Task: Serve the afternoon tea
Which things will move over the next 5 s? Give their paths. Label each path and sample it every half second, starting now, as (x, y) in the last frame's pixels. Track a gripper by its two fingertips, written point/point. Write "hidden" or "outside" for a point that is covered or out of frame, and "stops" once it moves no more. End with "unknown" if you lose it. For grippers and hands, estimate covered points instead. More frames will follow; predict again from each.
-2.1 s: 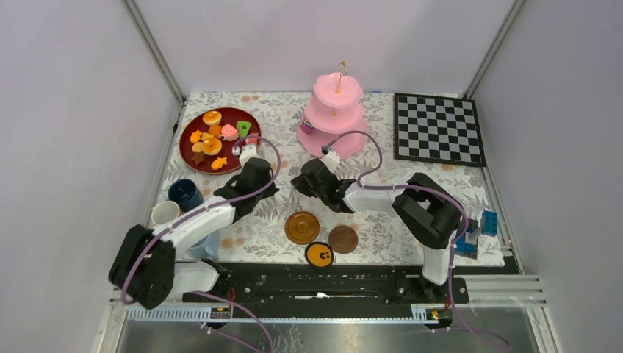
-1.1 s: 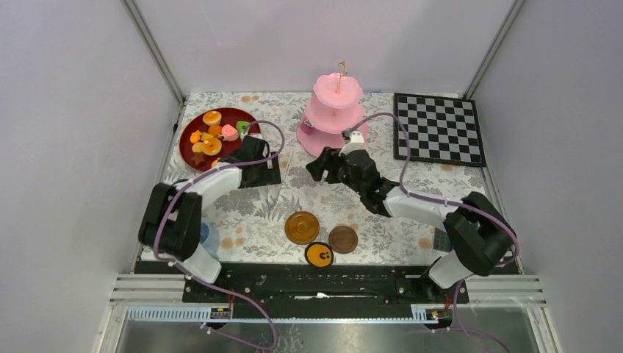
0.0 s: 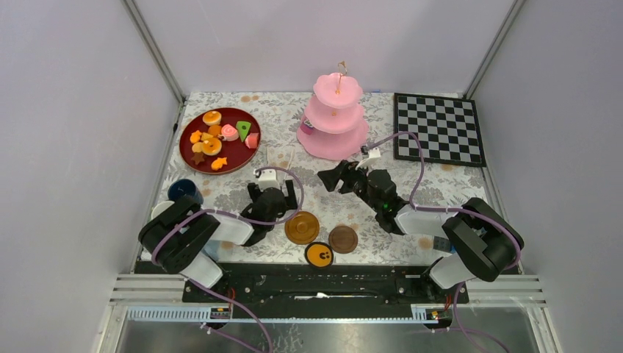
metal tongs with white tips: (277, 176) (277, 176) (278, 175) (285, 171) (262, 158) (233, 143) (228, 144) (235, 145) stops
robot's left gripper: (268, 193)/(292, 191) (269, 192)/(288, 190) (272, 188)/(287, 186) (278, 186)/(290, 185) (266, 169)/(279, 168) (230, 155)/(244, 153) (225, 153)/(237, 151) (234, 153)/(244, 151) stops

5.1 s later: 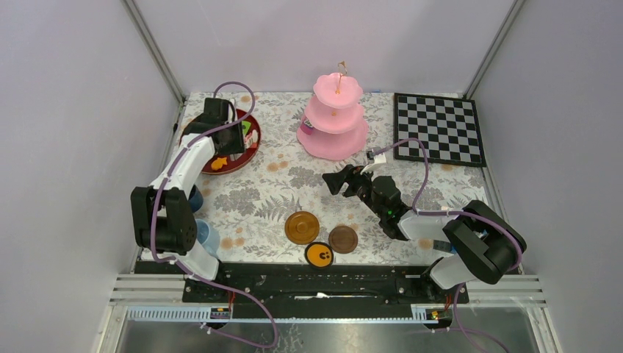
metal tongs with white tips: (236, 145) (243, 145) (251, 145) (293, 163) (310, 154) (333, 159) (336, 159) (339, 155) stops
pink roll cake: (251, 139) (262, 136) (273, 133) (314, 151) (329, 142) (349, 143) (350, 142) hidden hidden hidden hidden
robot's left gripper: (236, 151)/(244, 150) (229, 144)/(236, 143) (250, 155)/(258, 154) (291, 170)/(298, 170) (306, 162)/(314, 163) (328, 164)/(335, 165) (332, 163)/(339, 164) (338, 149)/(345, 150) (339, 147)/(347, 148) (337, 149)/(344, 150) (334, 150)/(343, 151)
robot's right gripper: (323, 174)/(339, 172) (323, 174)/(339, 172) (345, 159)/(367, 158) (378, 157)/(404, 162) (381, 161)/(406, 166) stops

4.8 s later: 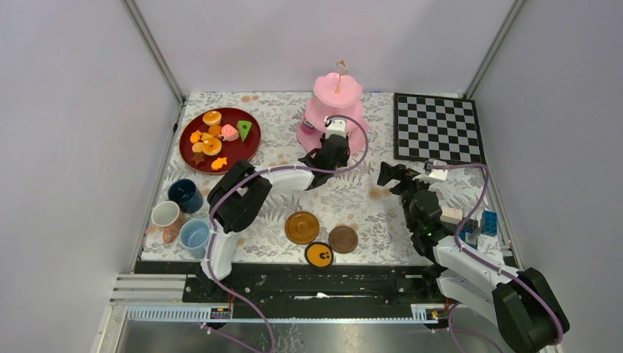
metal tongs with white tips: (340, 152) (336, 157) (293, 150) (250, 143) (238, 136) (248, 132) (250, 132) (251, 132) (251, 130) (257, 138) (276, 165)
green cake slice: (243, 129) (243, 129) (243, 129) (243, 129) hidden hidden hidden hidden hidden hidden (308, 177)
robot's left gripper: (335, 151)/(344, 151) (332, 153)/(342, 154) (323, 171)/(332, 172) (243, 161)/(254, 159) (232, 137)/(243, 137) (241, 135)/(251, 136) (240, 137)/(251, 138) (242, 139)/(251, 140) (242, 137)/(249, 138) (237, 134)/(245, 134) (256, 165)/(264, 165)

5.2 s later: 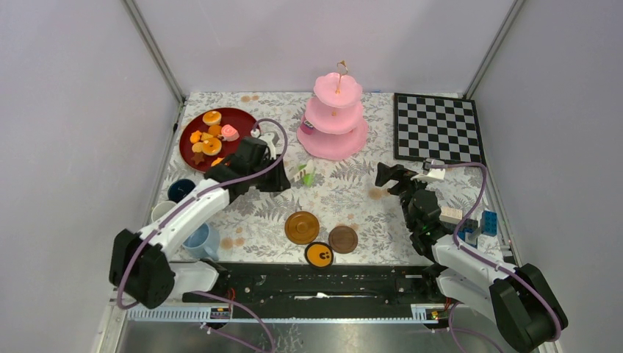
metal tongs with white tips: (285, 177) (300, 167) (314, 157) (321, 152) (324, 150) (324, 150) (323, 151) (320, 153) (295, 166) (262, 181) (237, 192)
green cake slice: (308, 177) (323, 164) (339, 151) (347, 144) stops
robot's left gripper: (282, 185)/(289, 185) (303, 172)/(309, 170) (311, 161)/(315, 158) (317, 158)/(321, 154) (324, 156)/(328, 153) (323, 156)/(327, 153) (320, 157)/(326, 153) (315, 160)/(322, 157) (296, 174)/(305, 173) (248, 149)/(257, 147) (245, 173)/(265, 169)

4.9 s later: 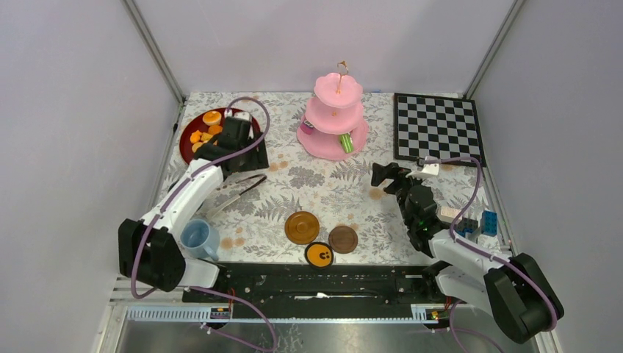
metal tongs with white tips: (237, 192) (237, 192) (237, 192) (237, 192) (236, 193) (238, 195) (257, 190) (271, 189) (281, 186) stops
robot's left gripper: (245, 166)/(265, 163) (249, 190)/(264, 175) (244, 184)/(249, 166) (243, 183)/(247, 166) (245, 179)/(246, 173) (245, 183)/(247, 174) (277, 170)/(286, 163) (306, 178)/(314, 181) (281, 183)/(300, 174) (290, 195)/(298, 170) (296, 195)/(297, 176)

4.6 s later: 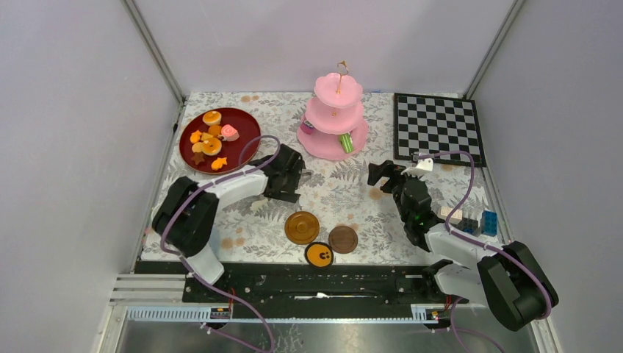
metal tongs with white tips: (281, 185) (281, 181) (280, 174) (282, 168) (279, 168) (279, 169) (281, 170) (280, 166) (272, 151) (248, 133) (233, 133)
robot's left gripper: (298, 193)/(303, 169) (295, 191)/(295, 181) (299, 178)/(299, 178) (285, 175)/(288, 175) (260, 167)/(286, 165) (267, 185)/(292, 183) (276, 178)/(299, 174) (278, 175)/(290, 173) (277, 169)/(285, 169) (252, 134)/(262, 133) (228, 137)/(236, 135)

